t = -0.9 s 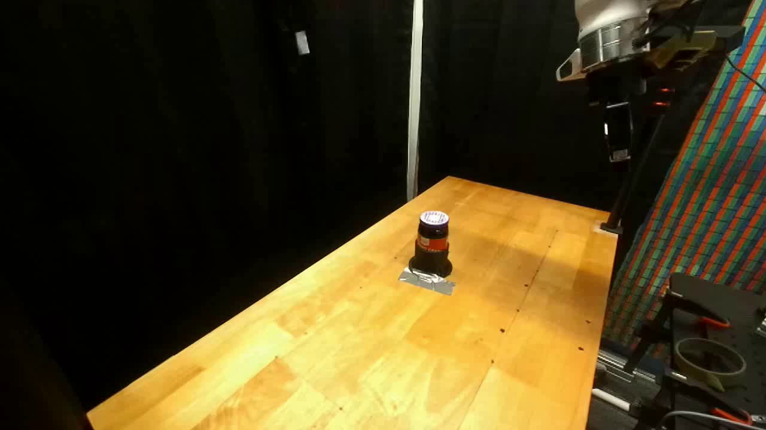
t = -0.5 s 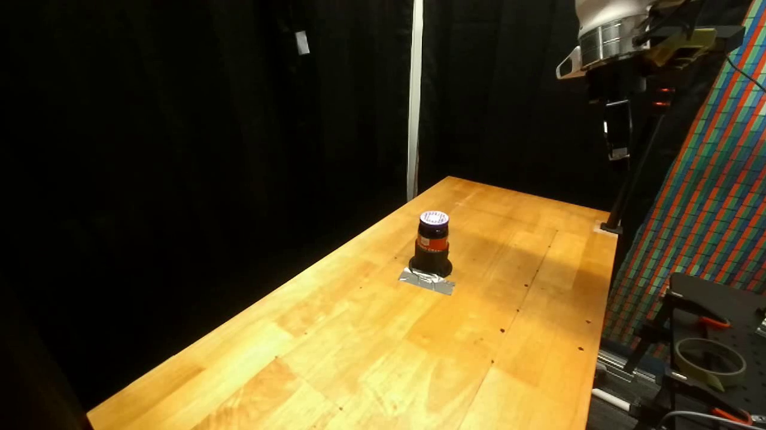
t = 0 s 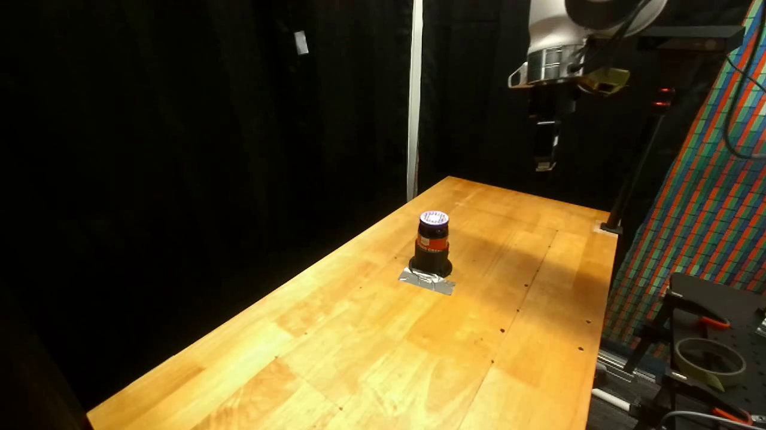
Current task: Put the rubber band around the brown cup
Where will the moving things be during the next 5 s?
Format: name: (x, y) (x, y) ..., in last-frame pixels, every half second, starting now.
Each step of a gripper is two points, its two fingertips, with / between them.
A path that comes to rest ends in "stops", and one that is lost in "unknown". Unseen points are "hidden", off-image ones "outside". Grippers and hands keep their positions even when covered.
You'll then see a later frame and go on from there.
tan rubber band: (545, 166) (497, 183) (449, 200) (424, 214) (431, 224) (439, 229) stops
gripper: (548, 174)/(544, 182) (488, 194)/(480, 203) (449, 200)/(440, 211) (427, 211)/(418, 222) (441, 227)/(434, 239) (456, 224)/(453, 238) (456, 223)/(454, 238) (451, 226)/(449, 243) (462, 228)/(461, 245) (459, 233)/(459, 248) (458, 235)/(457, 239)

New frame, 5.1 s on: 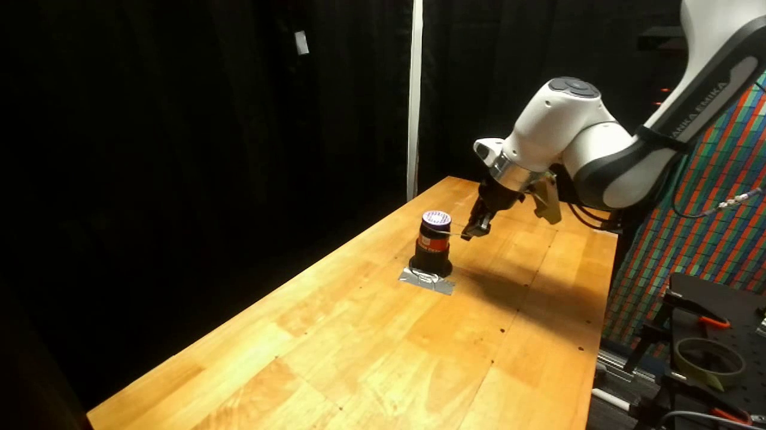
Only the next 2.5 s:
tan rubber band: (444, 229) (450, 208) (454, 219) (448, 228) (435, 224) (433, 228)
gripper: (464, 235)/(463, 239) (471, 190)/(471, 194) (486, 222)/(484, 226) (467, 227)/(465, 231) (455, 213)/(451, 219) (470, 189)/(457, 212)

